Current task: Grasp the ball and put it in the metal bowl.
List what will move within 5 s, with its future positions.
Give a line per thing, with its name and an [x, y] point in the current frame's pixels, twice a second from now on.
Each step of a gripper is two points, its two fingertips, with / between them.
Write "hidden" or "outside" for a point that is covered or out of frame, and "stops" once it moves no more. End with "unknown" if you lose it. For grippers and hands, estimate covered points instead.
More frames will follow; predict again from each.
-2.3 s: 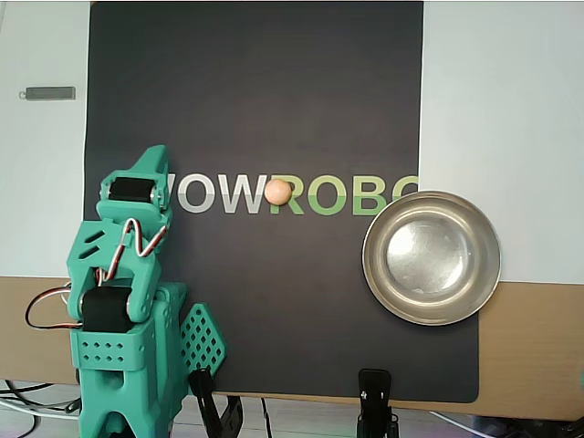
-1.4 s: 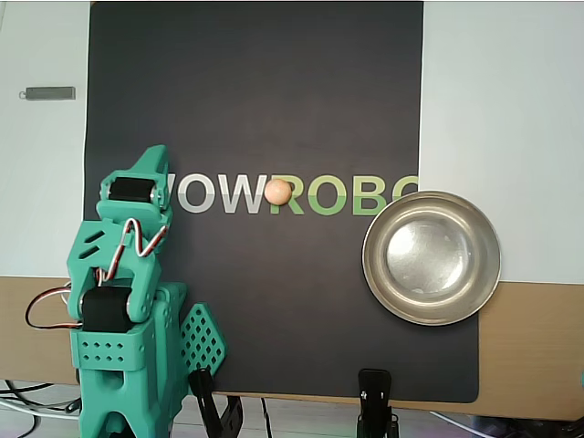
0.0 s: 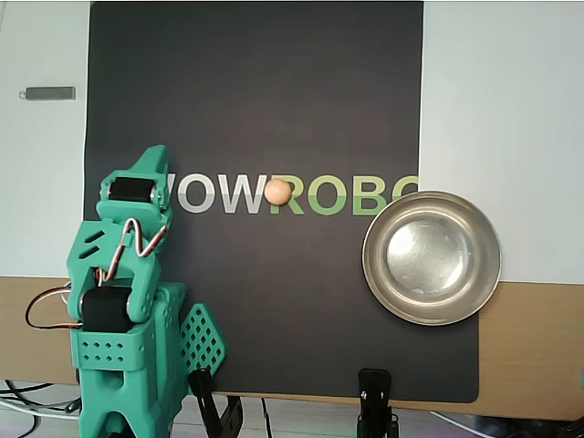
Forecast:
teal robot gripper: [162, 147]/[157, 151] [162, 147]/[157, 151] [162, 147]/[157, 151] [162, 147]/[157, 151] [162, 151]/[156, 155] [150, 154]/[144, 154] [138, 156]/[132, 154] [148, 157]/[143, 153] [170, 157]/[165, 153] [181, 160]/[175, 154] [198, 167]/[192, 161]

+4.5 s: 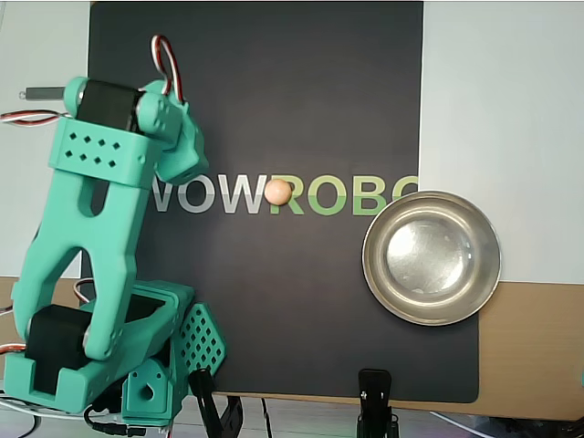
teal robot gripper: [181, 160]/[175, 154] [198, 167]/[192, 161] [215, 173]/[209, 168] [232, 187]/[226, 182] [245, 197]/[239, 191] [252, 202]/[247, 196] [255, 204]/[250, 198] [258, 206]/[253, 200] [259, 206]/[252, 197] [259, 206]/[245, 184] [261, 206]/[245, 181]

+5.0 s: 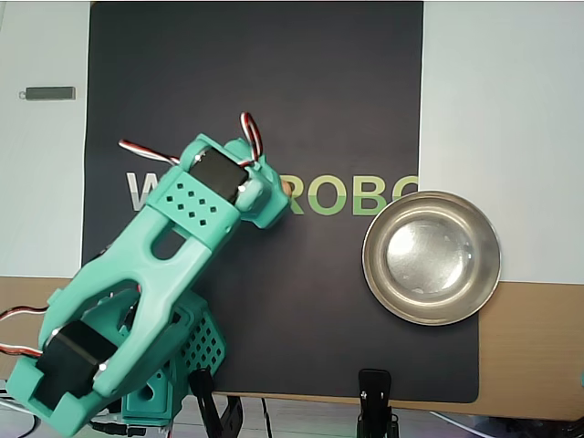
teal robot gripper: [261, 206]/[245, 181] [262, 205]/[245, 180] [263, 203]/[247, 178] [265, 201]/[249, 176] [266, 200]/[250, 174] [266, 200]/[250, 174] [266, 200]/[250, 174] [266, 200]/[250, 174] [266, 200]/[250, 174] [269, 203]/[253, 177] [277, 199]/[261, 173]

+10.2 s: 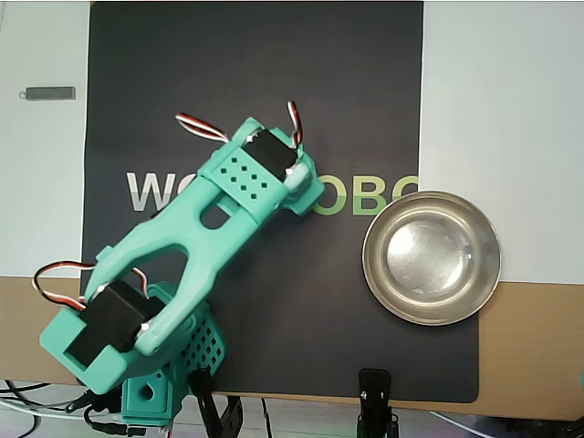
teal robot gripper: [286, 203]/[270, 177] [287, 203]/[271, 178] [288, 202]/[272, 177] [288, 202]/[272, 177] [286, 202]/[272, 179] [286, 203]/[271, 181] [286, 203]/[271, 181] [288, 193]/[274, 171] [298, 192]/[284, 170] [335, 217]/[325, 193] [368, 239]/[361, 213]

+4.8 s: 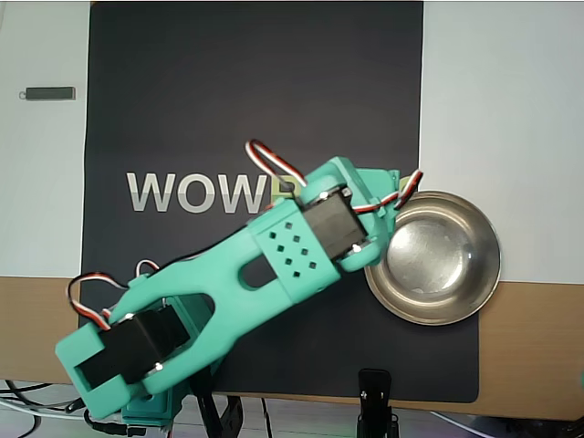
teal robot gripper: [361, 235]/[354, 210] [378, 243]/[372, 218] [395, 251]/[390, 226] [400, 257]/[395, 231] [401, 261]/[397, 236] [401, 261]/[397, 235] [401, 262]/[397, 236] [401, 262]/[397, 236] [406, 277]/[403, 252] stops

